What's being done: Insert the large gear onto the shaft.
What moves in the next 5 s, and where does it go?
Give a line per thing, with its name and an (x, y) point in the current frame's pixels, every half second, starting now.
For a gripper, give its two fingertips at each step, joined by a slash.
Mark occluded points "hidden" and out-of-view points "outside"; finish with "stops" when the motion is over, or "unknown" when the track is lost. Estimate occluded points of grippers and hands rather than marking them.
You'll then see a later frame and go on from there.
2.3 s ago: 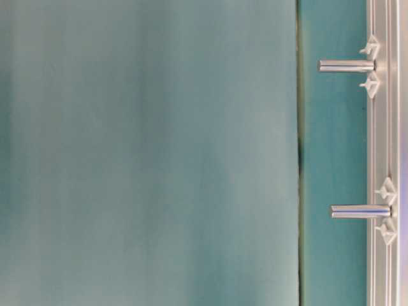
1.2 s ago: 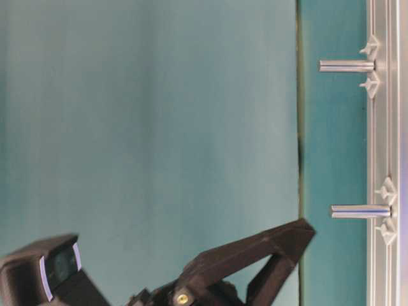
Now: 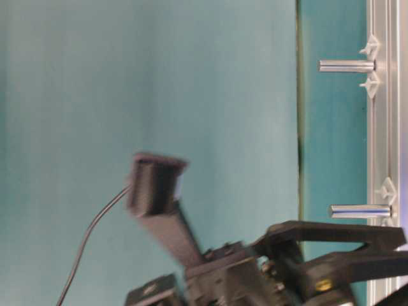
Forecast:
large blue gear: hidden hidden hidden hidden (407, 185) (301, 104) (310, 63) (319, 54) (321, 56) (324, 58) (326, 58)
black robot gripper: (407, 259)/(404, 237) (407, 250)/(407, 228) (407, 238)/(407, 220) (407, 231)/(407, 218) (407, 204)/(403, 191) (295, 115)/(290, 110) (308, 62)/(302, 61) (317, 49)/(311, 50) (320, 50)/(313, 52) (322, 52)/(315, 54) (323, 53)/(316, 55)

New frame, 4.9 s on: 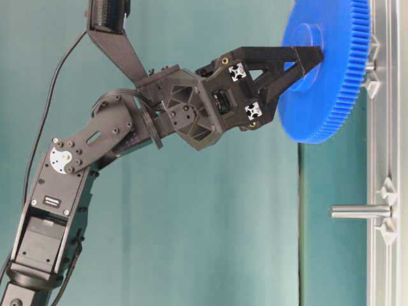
large blue gear: (325, 59) (330, 57) (328, 55) (326, 56) (324, 57) (320, 67) (322, 64) stops
black robot gripper: (322, 54)/(316, 55) (326, 52)/(320, 53) (325, 48)/(319, 50) (323, 50)/(316, 52) (321, 52)/(314, 53) (319, 66)/(313, 66) (321, 61)/(314, 62) (320, 59)/(314, 59) (320, 56)/(313, 56) stops

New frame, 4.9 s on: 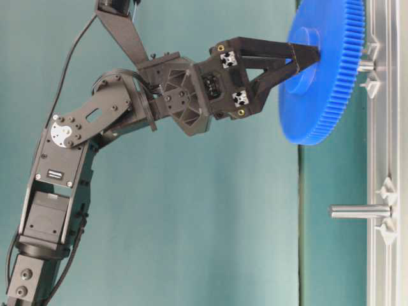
large blue gear: (321, 62) (321, 65) (364, 66) stops
black robot gripper: (319, 54)/(312, 54) (316, 59)/(310, 57) (319, 75)/(314, 72) (288, 93)/(282, 90) (256, 110)/(251, 109) (222, 140)/(217, 138) (187, 186)/(181, 183) (195, 224)/(185, 215) (194, 257)/(185, 242) (188, 285)/(182, 266) (185, 302)/(180, 279)

